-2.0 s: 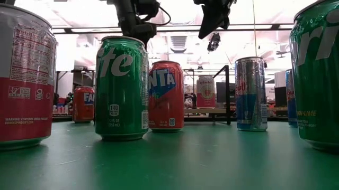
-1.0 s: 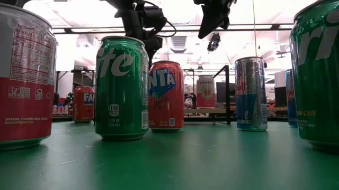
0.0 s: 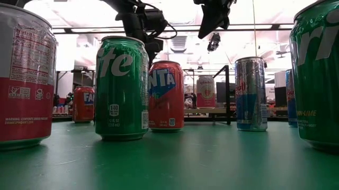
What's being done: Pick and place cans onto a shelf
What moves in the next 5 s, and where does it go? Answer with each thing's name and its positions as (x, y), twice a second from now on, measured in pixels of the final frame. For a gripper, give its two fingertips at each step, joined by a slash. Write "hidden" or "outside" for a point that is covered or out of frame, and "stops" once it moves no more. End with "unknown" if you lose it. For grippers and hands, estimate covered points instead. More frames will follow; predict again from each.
robot's left gripper: (143, 80)/(149, 79) (143, 83)/(150, 81) (144, 68)/(149, 66) (142, 38)/(142, 33) (134, 42)/(134, 41) (129, 34)/(129, 34) (128, 34)/(128, 33) (127, 37)/(127, 37) stops
robot's right gripper: (200, 38)/(200, 38) (200, 38)/(200, 38) (195, 35)/(195, 35) (174, 39)/(174, 39) (153, 61)/(153, 61) (153, 76)/(153, 76) (155, 77)/(155, 77) (145, 70)/(145, 70) stops

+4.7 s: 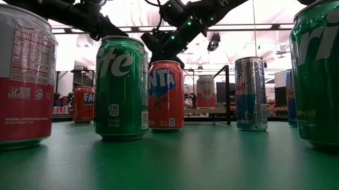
robot's right gripper: (147, 72)/(147, 72) (146, 70)/(146, 70) (145, 70)/(145, 70) (143, 78)/(143, 78) (144, 81)/(145, 81) (148, 82)/(148, 82) (149, 80)/(149, 80) stops

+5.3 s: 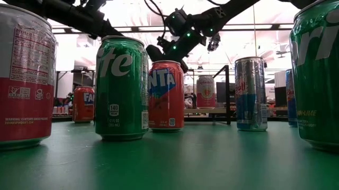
robot's left gripper: (126, 39)/(126, 39) (126, 38)/(126, 38) (127, 36)/(127, 36) (127, 36)/(127, 36) (127, 36)/(127, 36) (130, 37)/(130, 37) (144, 43)/(144, 43) (147, 72)/(147, 72) (144, 75)/(144, 75) (141, 76)/(141, 76) (128, 55)/(128, 55)
robot's right gripper: (154, 75)/(154, 75) (151, 68)/(151, 68) (153, 72)/(153, 72) (148, 77)/(148, 77) (150, 74)/(150, 74) (154, 72)/(154, 72) (178, 40)/(178, 40) (186, 25)/(186, 25) (186, 27)/(186, 27) (186, 27)/(186, 27) (190, 30)/(190, 30)

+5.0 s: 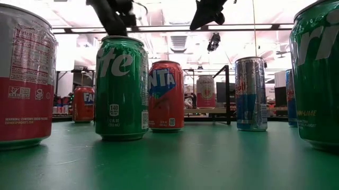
robot's left gripper: (128, 55)/(128, 55) (118, 33)/(118, 33) (142, 50)/(142, 50) (146, 72)/(146, 72) (145, 76)/(145, 76) (144, 74)/(144, 74) (146, 67)/(146, 67) (149, 68)/(149, 68) (146, 77)/(146, 77) (144, 79)/(144, 79) (152, 74)/(152, 74)
robot's right gripper: (190, 30)/(190, 30) (200, 29)/(200, 29) (198, 27)/(199, 27) (198, 27)/(198, 27) (198, 27)/(198, 27) (198, 27)/(198, 27) (198, 27)/(198, 27) (198, 30)/(198, 30) (197, 34)/(197, 34) stops

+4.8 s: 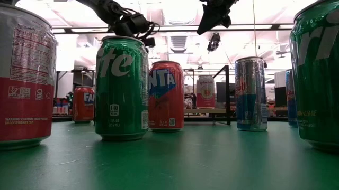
robot's left gripper: (149, 74)/(149, 74) (149, 79)/(149, 79) (152, 72)/(152, 72) (156, 70)/(156, 70) (147, 75)/(147, 75) (145, 72)/(145, 72) (138, 75)/(138, 75) (136, 74)/(136, 74) (139, 73)/(139, 73) (136, 73)/(136, 73) (134, 71)/(134, 71)

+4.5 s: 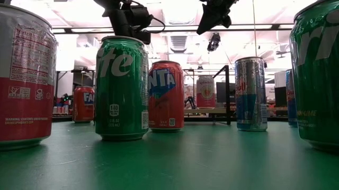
robot's left gripper: (136, 73)/(136, 73) (134, 71)/(134, 71) (134, 70)/(134, 70) (136, 52)/(136, 52) (132, 27)/(132, 27) (123, 27)/(123, 27) (124, 28)/(124, 28) (124, 28)/(124, 28) (126, 27)/(126, 27) (126, 25)/(126, 25) (127, 23)/(127, 23)
robot's right gripper: (197, 34)/(197, 34) (197, 34)/(197, 34) (197, 34)/(197, 34) (197, 33)/(197, 33) (195, 23)/(195, 23) (193, 27)/(193, 27) (208, 35)/(208, 35) (227, 16)/(227, 17) outside outside outside/(310, 3)

